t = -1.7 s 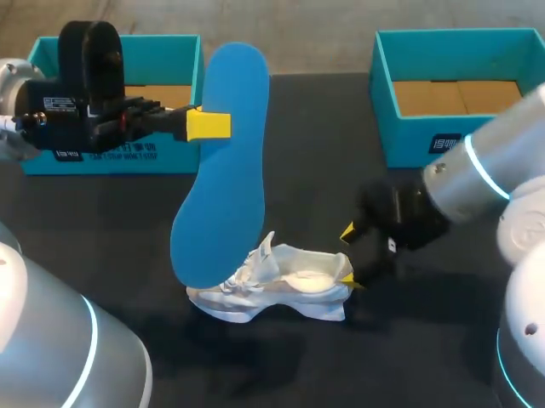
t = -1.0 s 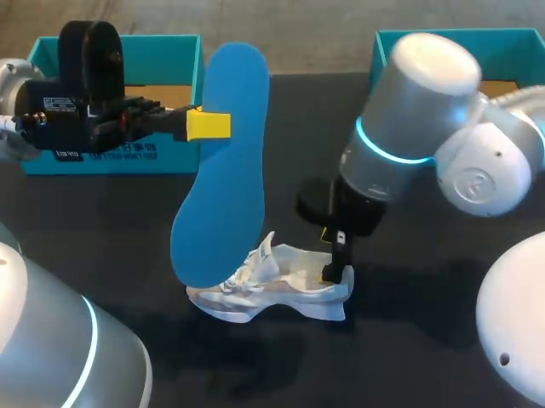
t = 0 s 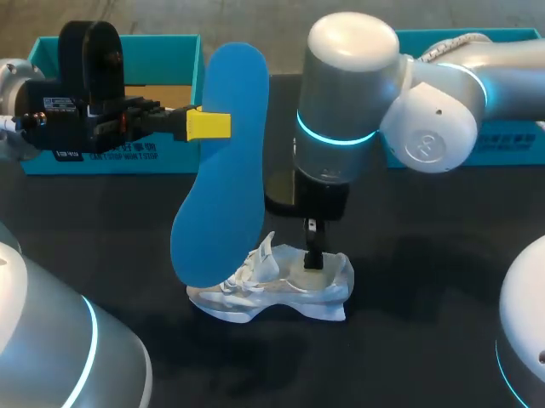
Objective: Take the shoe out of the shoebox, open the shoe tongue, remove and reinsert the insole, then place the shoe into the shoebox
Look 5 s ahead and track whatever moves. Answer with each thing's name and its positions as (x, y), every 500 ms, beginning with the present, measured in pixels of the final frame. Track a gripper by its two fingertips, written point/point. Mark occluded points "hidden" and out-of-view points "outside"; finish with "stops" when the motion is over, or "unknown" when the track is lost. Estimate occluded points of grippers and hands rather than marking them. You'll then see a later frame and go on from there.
white sneaker: (274, 285) (274, 285) (274, 285) (274, 285) (274, 285) (274, 285) (274, 283) (274, 275) (274, 268) (274, 260) (273, 258)
robot's right gripper: (311, 270)/(310, 230) (303, 250)/(304, 210) (302, 244)/(305, 204) (296, 256)/(303, 218) (296, 264)/(304, 226) (297, 269)/(305, 232) (301, 271)/(307, 243) (302, 260)/(302, 259) (302, 259)/(302, 258) (300, 252)/(301, 250) (300, 261)/(301, 260)

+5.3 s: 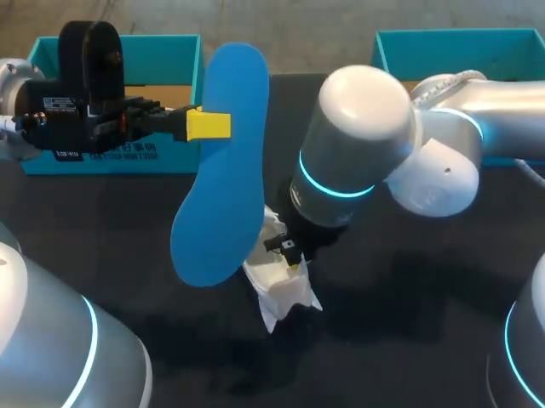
white sneaker: (272, 259) (272, 260) (278, 264) (288, 254) stops
robot's right gripper: (293, 266)/(295, 266) (294, 279)/(296, 279) (300, 284)/(302, 284) (309, 274)/(311, 274) (311, 272)/(313, 272) (298, 267)/(326, 270) (283, 256)/(327, 256) (299, 246)/(341, 243) (315, 239)/(352, 235) (320, 209)/(350, 218) (328, 188)/(348, 204)

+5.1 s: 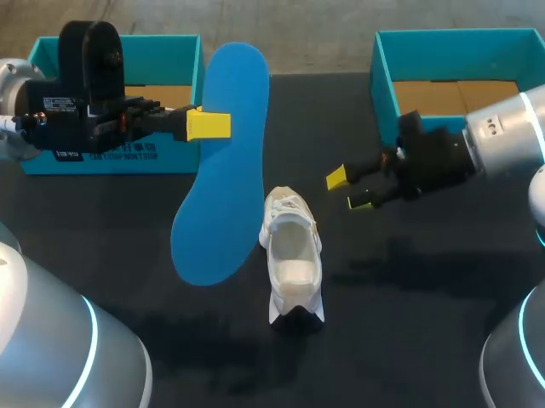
blue and black insole: (227, 168) (227, 164) (229, 136) (232, 97) (219, 83) (215, 75) (223, 90) (231, 103) (235, 117) (240, 143) (250, 152)
robot's left gripper: (231, 124)/(230, 124) (231, 124)/(230, 124) (229, 92)/(228, 94) (222, 74)/(221, 77) (207, 69)/(207, 72) (208, 71)/(209, 74) (216, 105)/(217, 107) (224, 127)/(224, 128) (235, 148)/(236, 149) (235, 167)/(236, 168) (243, 170)/(244, 171)
robot's right gripper: (329, 186)/(348, 203) (330, 170)/(350, 193) (330, 171)/(351, 193) (330, 171)/(351, 193) (330, 168)/(350, 191) (333, 153)/(344, 182) (339, 144)/(347, 178) (340, 145)/(348, 178) (338, 135)/(345, 167) (333, 123)/(339, 157) (330, 120)/(337, 154)

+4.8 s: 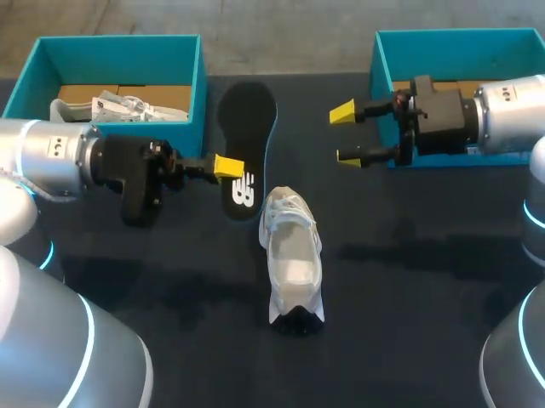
blue and black insole: (246, 148) (259, 156) (284, 154) (294, 157) (295, 154) (301, 156) (305, 154) (307, 148) (310, 151) (310, 165) (306, 173)
robot's left gripper: (243, 170)/(243, 171) (257, 181)/(257, 182) (285, 177)/(285, 177) (295, 179)/(294, 180) (297, 174)/(296, 174) (304, 175)/(303, 175) (309, 177)/(308, 177) (310, 175)/(310, 176) (290, 159)/(287, 174) (247, 151)/(233, 174) (223, 138)/(206, 163)
robot's right gripper: (330, 120)/(337, 154) (330, 120)/(337, 154) (327, 124)/(334, 158) (313, 130)/(323, 162) (309, 140)/(313, 155) (304, 137)/(308, 152) (304, 142)/(306, 150) (306, 146)/(306, 148) (309, 150)/(309, 151) (310, 166)/(310, 168) (304, 172)/(304, 174)

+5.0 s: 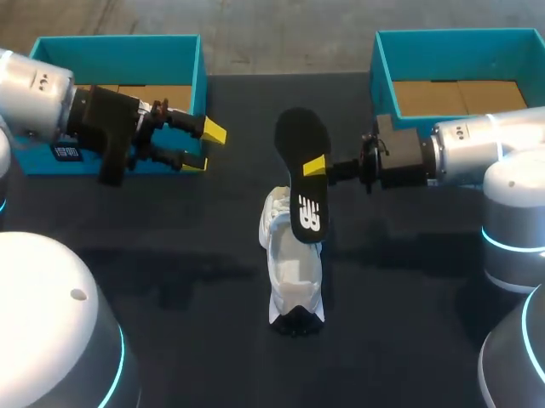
robot's left gripper: (223, 138)/(206, 163) (243, 127)/(222, 160) (256, 109)/(230, 146) (260, 98)/(229, 136) (285, 85)/(245, 119) (300, 84)/(251, 105) (315, 86)/(261, 97) (331, 86)/(276, 91) (315, 91)/(262, 105) (294, 105)/(246, 130) (271, 109)/(236, 146)

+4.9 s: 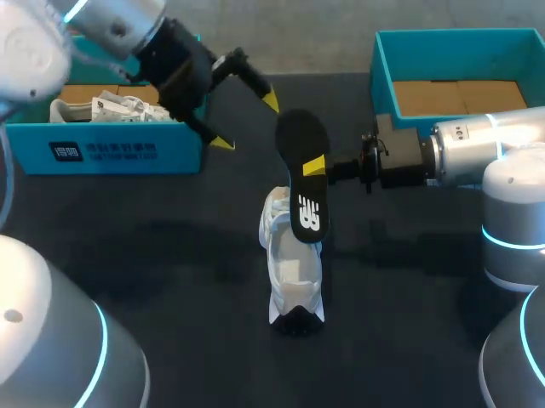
robot's left gripper: (274, 110)/(235, 144) (255, 101)/(239, 146) (233, 110)/(234, 155) (255, 125)/(262, 163) (280, 130)/(288, 166) (295, 135)/(300, 159) (305, 141)/(307, 154) (307, 145)/(307, 150) (308, 148)/(308, 151) stops

